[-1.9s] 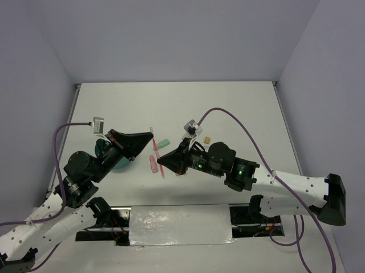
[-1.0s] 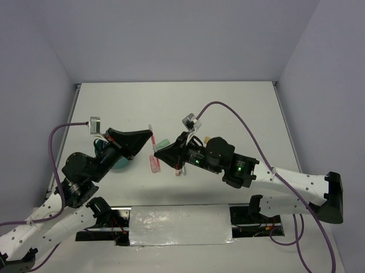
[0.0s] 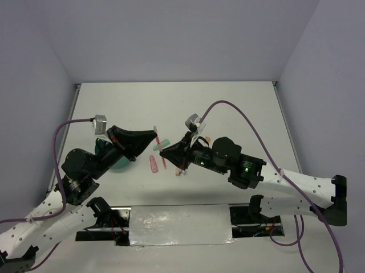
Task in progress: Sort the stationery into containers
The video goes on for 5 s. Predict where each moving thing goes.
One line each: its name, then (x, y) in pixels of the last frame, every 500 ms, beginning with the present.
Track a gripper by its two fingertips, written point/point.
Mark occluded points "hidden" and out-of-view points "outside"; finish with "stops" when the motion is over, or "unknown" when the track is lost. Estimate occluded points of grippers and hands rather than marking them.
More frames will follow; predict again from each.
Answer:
pink pen: (160, 147) (160, 148) (161, 140) (161, 138) (160, 140) (159, 143) (160, 142) (160, 144) (162, 145) (165, 145) (166, 145)
robot's left gripper: (157, 134)/(157, 134) (157, 134)/(158, 135) (158, 138)/(163, 144) (160, 140)/(165, 149) (160, 130)/(166, 141) (165, 136)/(166, 137) (166, 136)/(166, 137) (167, 139)/(167, 140) (160, 127)/(168, 143) (159, 114)/(167, 126) (166, 122)/(167, 123)
robot's right gripper: (161, 150)/(162, 149) (161, 150)/(161, 149) (161, 143)/(162, 142) (161, 142)/(162, 140) (160, 144)/(161, 143) (160, 147)/(160, 146) (154, 159)/(158, 148) (156, 150)/(156, 149) (156, 150)/(157, 148) (159, 151)/(160, 149) (161, 151)/(162, 150)

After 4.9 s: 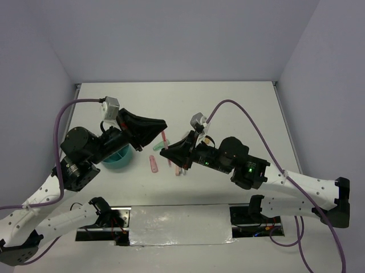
pink pen: (166, 146) (168, 145) (170, 144) (171, 141) (170, 138) (166, 139) (165, 143) (166, 145) (165, 142) hidden hidden
robot's left gripper: (164, 121)/(166, 123) (168, 123)/(168, 124) (169, 124)/(170, 125) (169, 123)/(170, 124) (168, 130)/(173, 136) (165, 129)/(173, 138) (164, 130)/(171, 137) (166, 131)/(171, 137) (163, 127)/(163, 127) (103, 115)/(103, 115) (98, 125)/(98, 125)
robot's right gripper: (161, 151)/(161, 150) (163, 150)/(164, 148) (166, 147)/(167, 145) (169, 146)/(170, 144) (165, 141)/(166, 139) (161, 144)/(162, 142) (160, 149)/(161, 148) (163, 149)/(164, 148) (160, 160)/(171, 140) (182, 167)/(195, 148) (185, 170)/(197, 152)

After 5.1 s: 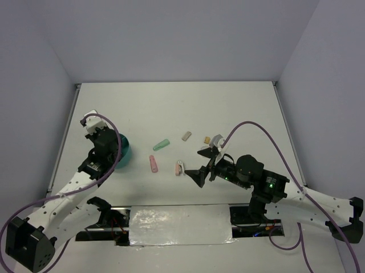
green highlighter: (161, 145) (161, 145) (161, 145) (161, 145) (161, 145) hidden (162, 140) (165, 135) (171, 137) (167, 139) (150, 136)
robot's left gripper: (98, 126)/(99, 126) (95, 131)/(105, 126) (101, 123)/(120, 115) (144, 132)/(161, 136) (151, 144)/(165, 150) (154, 144)/(164, 148) (159, 144)/(161, 144) (164, 133)/(167, 135) (168, 142)/(171, 145) (169, 143)/(171, 146) (152, 135)/(168, 143)
robot's right gripper: (185, 170)/(197, 152) (185, 171)/(198, 153) (187, 170)/(200, 153) (189, 175)/(199, 156) (187, 181)/(196, 161) (186, 182)/(195, 162) (187, 177)/(197, 159) (193, 143)/(209, 141) (171, 136)/(182, 135) (171, 137)/(176, 136) (168, 132)/(170, 131)

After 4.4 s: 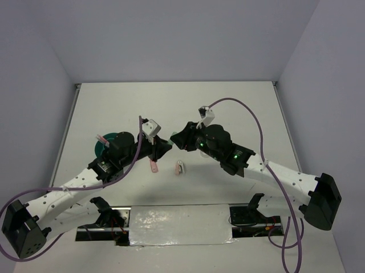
green highlighter: (172, 139) (154, 136) (137, 133) (119, 132) hidden hidden (120, 139) stops
pink highlighter: (153, 164) (153, 164) (153, 164) (153, 164) (153, 164) (153, 164) (153, 164) hidden hidden hidden (161, 155)
robot's left gripper: (169, 143)/(171, 146) (161, 139)/(173, 149) (100, 137)/(123, 133) (76, 148)/(98, 140) (78, 148)/(100, 141) (84, 146)/(106, 140) (129, 158)/(148, 153) (141, 162)/(158, 157) (149, 165)/(156, 163) (153, 165)/(159, 165) (159, 154)/(163, 156)
robot's right gripper: (171, 137)/(176, 137) (169, 135)/(171, 135) (145, 122)/(147, 121) (116, 129)/(117, 128) (113, 133)/(115, 130) (121, 137)/(126, 129) (184, 137)/(198, 132) (198, 149)/(212, 145) (194, 155)/(208, 150) (191, 153)/(205, 149) (165, 151)/(177, 147)

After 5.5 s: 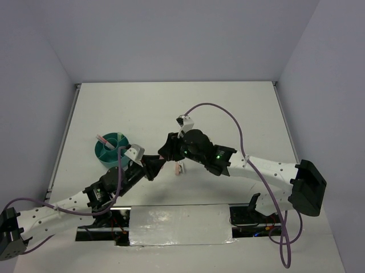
pink highlighter: (162, 158) (158, 148) (128, 131) (113, 130) (113, 135) (113, 138) stops
small pink and white stapler: (180, 168) (180, 168) (180, 168) (180, 168) (180, 168) (180, 168) (180, 168) (180, 168) (180, 168) hidden (179, 160)
robot's left gripper: (161, 156)/(165, 159) (145, 146)/(163, 150) (77, 151)/(98, 142) (85, 151)/(106, 144) (84, 151)/(105, 145) (86, 151)/(107, 145) (142, 151)/(162, 152) (171, 163)/(189, 163) (171, 169)/(185, 168) (175, 172)/(181, 173) (176, 160)/(181, 164)
robot's right gripper: (159, 151)/(165, 149) (155, 141)/(157, 140) (122, 125)/(124, 123) (105, 124)/(107, 122) (107, 129)/(108, 127) (110, 136)/(119, 125) (181, 121)/(201, 117) (212, 145)/(232, 144) (206, 150)/(226, 147) (215, 142)/(234, 144) (180, 155)/(195, 154)

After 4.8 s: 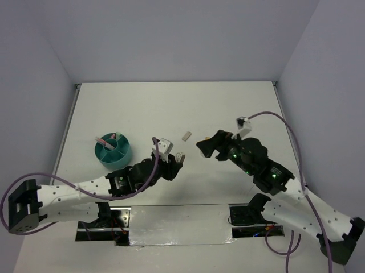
small pink and white stapler: (180, 159) (177, 160) (177, 151) (158, 135) hidden hidden hidden (125, 148) hidden hidden hidden
robot's left gripper: (176, 161)/(182, 164) (176, 158)/(182, 162) (168, 152)/(184, 163) (97, 150)/(118, 144) (79, 150)/(99, 143) (80, 152)/(100, 145) (81, 152)/(102, 145) (83, 151)/(104, 144) (124, 149)/(145, 150) (173, 136)/(189, 142) (178, 135)/(190, 140)
robot's right gripper: (197, 143)/(211, 144) (174, 154)/(187, 154) (174, 155)/(179, 154) (160, 125)/(165, 124) (128, 131)/(134, 129) (124, 136)/(130, 135) (121, 139)/(128, 138) (118, 140)/(131, 137) (179, 122)/(195, 124) (215, 141)/(232, 141) (215, 150)/(233, 148)

